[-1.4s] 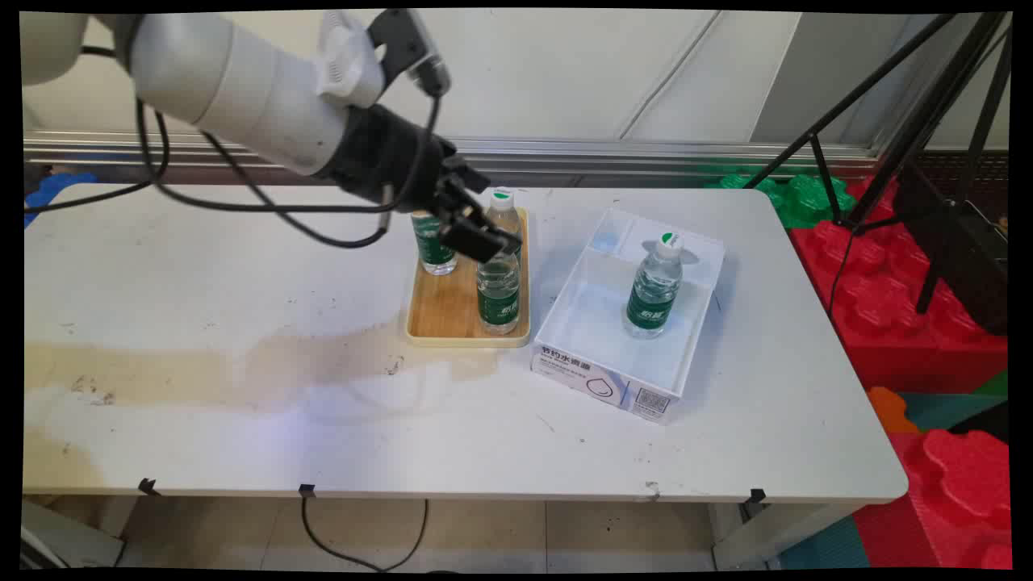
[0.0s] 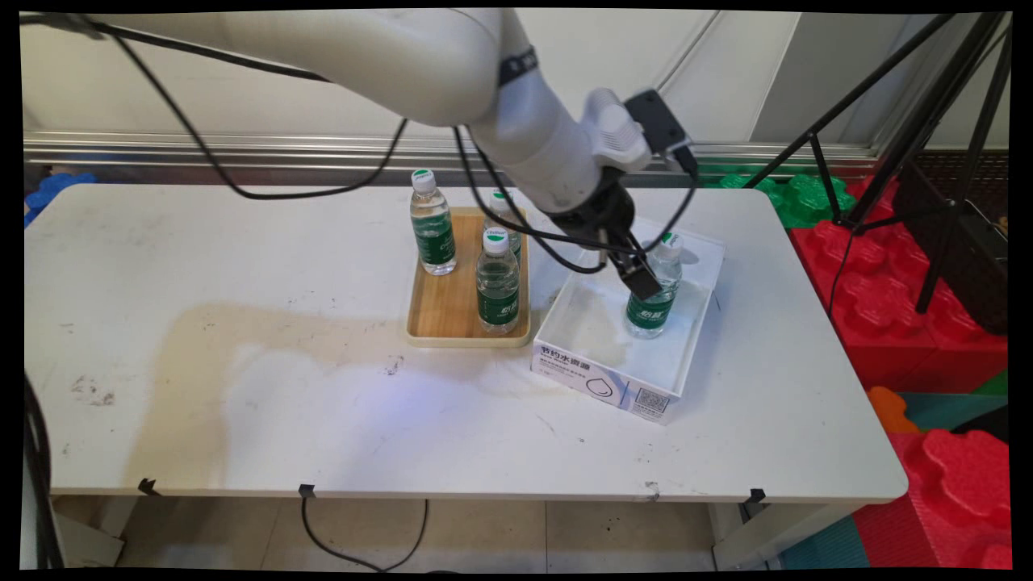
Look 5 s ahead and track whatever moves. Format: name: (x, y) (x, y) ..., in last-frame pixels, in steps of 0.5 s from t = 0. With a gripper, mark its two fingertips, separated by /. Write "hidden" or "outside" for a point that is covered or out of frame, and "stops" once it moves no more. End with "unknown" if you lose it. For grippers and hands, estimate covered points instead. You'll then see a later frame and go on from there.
water bottle with green label: (654, 289) (654, 289) (654, 289) (653, 282) (656, 235) (625, 183) (570, 139) (491, 165) (412, 192) (409, 211) (415, 230)
robot gripper: (654, 294)/(671, 266) (676, 300)/(674, 268) (674, 300)/(672, 270) (672, 291)/(670, 262) (672, 246)/(674, 217) (635, 194)/(644, 171) (571, 145)/(589, 132) (486, 172)/(508, 160) (400, 199)/(428, 187) (403, 220)/(427, 207) (415, 240)/(435, 225)

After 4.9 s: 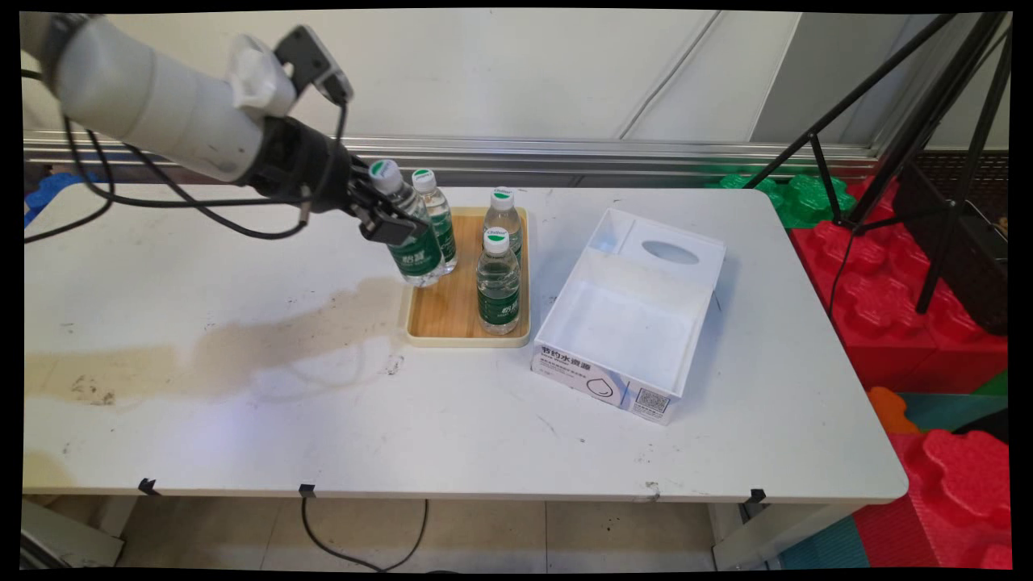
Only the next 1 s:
water bottle with green label: (407, 224) (433, 245) (441, 266)
robot gripper: (405, 236)/(426, 221) (433, 255)/(451, 240) (442, 276)/(457, 258)

